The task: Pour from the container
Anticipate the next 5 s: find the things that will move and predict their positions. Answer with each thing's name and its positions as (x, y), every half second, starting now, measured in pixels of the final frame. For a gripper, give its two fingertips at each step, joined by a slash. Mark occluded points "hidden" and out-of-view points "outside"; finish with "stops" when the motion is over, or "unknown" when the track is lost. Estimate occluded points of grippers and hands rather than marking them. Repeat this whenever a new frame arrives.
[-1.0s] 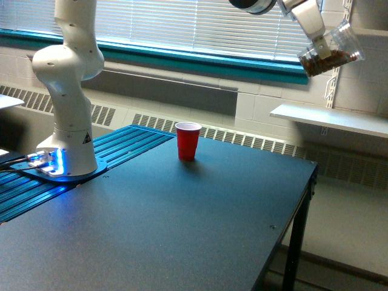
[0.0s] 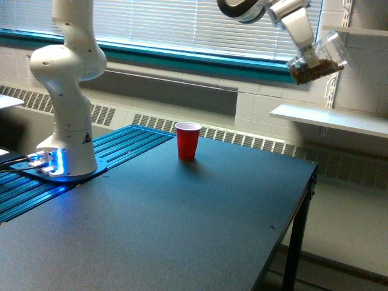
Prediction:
clear plastic cup: (318, 59) (300, 61) (279, 64) (257, 64) (236, 66) (217, 69) (207, 73) (197, 76) (194, 79) (192, 82) (190, 86)
brown almonds: (313, 71) (295, 72) (275, 75) (253, 75) (232, 76) (214, 79) (204, 82) (193, 85) (190, 88) (187, 89) (184, 94)
gripper: (313, 66)/(313, 66) (295, 67)/(294, 67) (274, 70)/(273, 70) (252, 71)/(252, 72) (232, 73)/(231, 73) (214, 76)/(213, 76) (202, 80)/(201, 80) (196, 82)/(194, 82) (192, 84)/(191, 84) (191, 86)/(189, 86) (189, 90)/(187, 90)

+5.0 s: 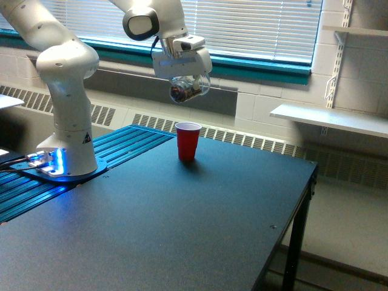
clear plastic cup: (190, 86) (186, 89) (183, 91) (180, 93) (179, 95) (179, 97) (180, 98) (182, 101) (185, 101) stops
brown almonds: (184, 94) (180, 96) (176, 98) (173, 100) (172, 102) (174, 105) (176, 109) (179, 111) (184, 115) (189, 121) (189, 123)
gripper: (189, 90)/(187, 90) (186, 93)/(184, 93) (182, 96)/(180, 96) (179, 98)/(177, 98) (178, 99)/(176, 99) (178, 101)/(176, 101) (180, 103)/(178, 103) (182, 105)/(180, 105) (186, 105)/(183, 105) stops

